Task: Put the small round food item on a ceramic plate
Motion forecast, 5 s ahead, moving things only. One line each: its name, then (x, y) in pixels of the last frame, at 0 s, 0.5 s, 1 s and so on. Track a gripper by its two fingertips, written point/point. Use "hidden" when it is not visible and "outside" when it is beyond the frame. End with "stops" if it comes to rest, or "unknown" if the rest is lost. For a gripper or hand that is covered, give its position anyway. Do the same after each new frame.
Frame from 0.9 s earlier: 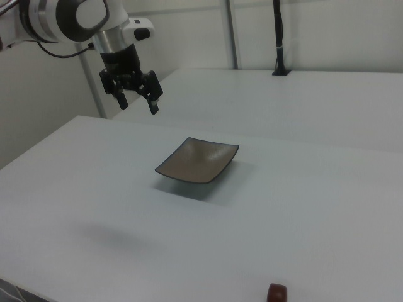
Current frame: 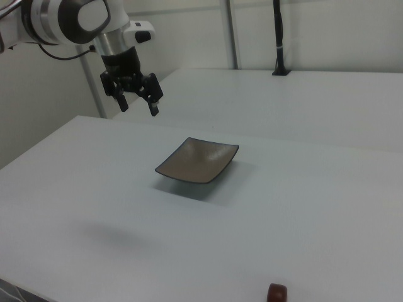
small reddish-brown food item: (277, 295) (277, 295) (277, 295) (277, 295) (277, 295) (277, 295) (277, 295) (277, 295) (276, 295) (258, 250) (235, 192)
gripper: (156, 114)/(128, 111) (156, 127)/(123, 126) (191, 140)/(154, 138) (235, 179)/(195, 176) (270, 242)/(228, 239) (286, 275)/(244, 273) (297, 295)/(256, 293) outside outside (283, 262)/(273, 262) (258, 181)/(246, 183)

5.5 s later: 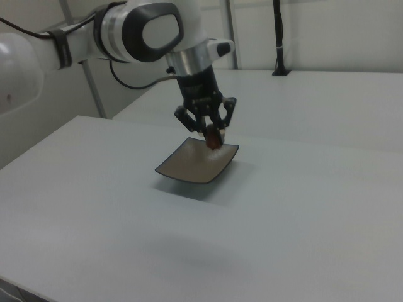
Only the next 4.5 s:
small reddish-brown food item: (213, 137) (194, 126) (197, 132) (198, 145) (198, 158) (199, 163) stops
gripper: (222, 142)/(212, 144) (203, 131)/(194, 132) (205, 135)/(197, 135) (201, 150)/(194, 150) (203, 165)/(196, 164) (207, 168)/(193, 166) (210, 161)/(187, 159) (194, 130)/(170, 128) (151, 106)/(123, 104) (129, 119)/(100, 116)

